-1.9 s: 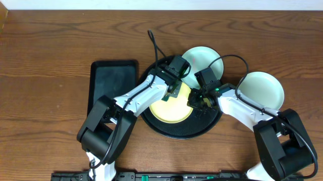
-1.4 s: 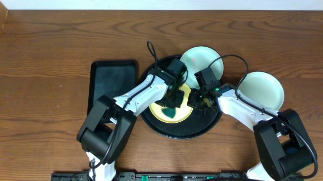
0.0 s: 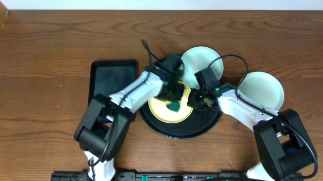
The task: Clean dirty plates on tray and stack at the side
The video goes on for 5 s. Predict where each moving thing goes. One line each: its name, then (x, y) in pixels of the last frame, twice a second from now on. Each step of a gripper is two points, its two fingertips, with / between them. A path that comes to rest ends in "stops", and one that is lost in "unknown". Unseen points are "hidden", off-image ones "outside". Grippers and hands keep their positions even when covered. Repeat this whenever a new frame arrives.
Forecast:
yellow plate: (171, 102) (169, 102) (175, 99) (182, 96) (184, 85) (187, 73) (183, 77) (175, 90) (219, 83) (267, 90) (264, 95)
green and yellow sponge: (174, 101) (152, 75) (142, 71) (133, 69) stops
robot's left gripper: (178, 97)/(179, 98) (155, 71)/(157, 71) (132, 64)/(133, 64) (132, 66)/(133, 65) stops
robot's right gripper: (193, 104)/(193, 104) (190, 105)/(190, 105) (205, 96)/(205, 96) (208, 92)/(208, 92) (203, 83)/(203, 83) (206, 76)/(206, 76) (203, 82)/(203, 82) (196, 91)/(196, 91) (247, 90)/(247, 90) (289, 104)/(289, 104) (282, 109)/(284, 111)

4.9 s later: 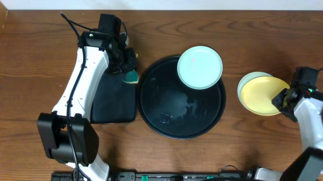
mint green plate: (200, 67) (200, 67) (200, 67) (200, 67) (201, 66) (198, 70) (183, 83) (178, 90) stops
green and yellow sponge: (131, 69) (131, 69) (131, 69) (131, 69) (131, 68) (131, 68) (131, 68) (141, 72) (164, 81) (170, 92) (178, 92)
robot's left gripper: (131, 67)/(133, 67) (131, 67)/(133, 67) (132, 67)/(133, 66) (132, 66)/(133, 66) (132, 66)/(133, 66) (132, 66)/(133, 66) (132, 66)/(133, 66) (141, 69)/(143, 69) (169, 76)/(170, 76) (172, 90)/(173, 90) (183, 89)/(185, 90)
robot's right gripper: (286, 109)/(286, 109) (276, 99)/(281, 104) (244, 57)/(252, 59) (223, 61)/(233, 61) (219, 64)/(223, 64) (218, 66)/(218, 66) (204, 76)/(204, 76) (199, 88)/(199, 88) stops

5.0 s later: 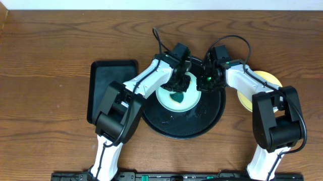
mint green plate: (178, 90) (178, 90) (178, 90) (178, 90) (177, 90) (176, 93) (176, 94) (175, 92) (177, 91) (189, 91) (199, 83)
green and yellow sponge: (178, 92) (174, 86) (181, 93) (186, 89) (172, 87) (169, 96) (179, 93) (159, 80) (151, 74) stops
robot's left gripper: (183, 89)/(185, 90) (171, 83)/(172, 83) (175, 93)/(176, 93) (191, 86)/(192, 87) (166, 79)/(167, 79) (167, 97)/(168, 97) (187, 93)/(188, 93) (159, 76)/(160, 76) (151, 73)/(153, 73) stops
robot's right gripper: (199, 88)/(199, 88) (199, 88)/(199, 88) (198, 88)/(198, 88) (198, 88)/(198, 88) (198, 88)/(198, 88) (196, 89)/(196, 89) (196, 89)/(196, 89) (196, 89)/(196, 89) (197, 90)/(197, 90) (211, 88)/(211, 88) (221, 80)/(221, 80)

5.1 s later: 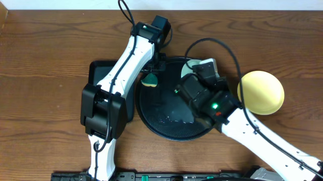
mint green plate: (200, 81) (204, 75) (206, 74) (231, 78) (257, 83) (266, 88) (262, 92) stops
green and yellow sponge: (151, 74) (151, 74) (151, 74) (151, 74) (151, 74) (151, 74) (150, 72) (129, 67) (111, 70) (110, 76) (113, 81)
robot's left gripper: (152, 71)/(153, 71) (152, 71)/(153, 71) (152, 71)/(153, 71) (152, 71)/(153, 71) (152, 71)/(153, 71) (152, 71)/(153, 71) (152, 71)/(153, 71) (127, 60)/(129, 60) (107, 66)/(109, 66) (112, 79)/(113, 79) (106, 82)/(120, 81)
robot's right gripper: (221, 79)/(221, 79) (221, 74)/(221, 74) (223, 75)/(223, 75) (230, 83)/(230, 83) (277, 91)/(277, 91) (294, 100)/(294, 100) (283, 100)/(286, 102) (245, 80)/(252, 83) (210, 79)/(220, 78) stops

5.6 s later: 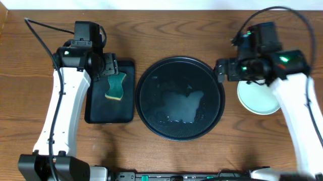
robot's left gripper: (94, 69)/(114, 66) (94, 69)/(114, 67) (94, 69)/(114, 67) (94, 69)/(114, 67) (94, 69)/(114, 67) (94, 69)/(114, 67) (94, 69)/(114, 67) (87, 61)/(109, 58) (83, 82)/(107, 83) (93, 98)/(115, 101) (94, 102)/(115, 104)
robot's right gripper: (216, 70)/(243, 69) (239, 85)/(272, 80) (259, 108)/(297, 105) (257, 88)/(291, 88) (239, 99)/(267, 98) (234, 104)/(261, 103) stops

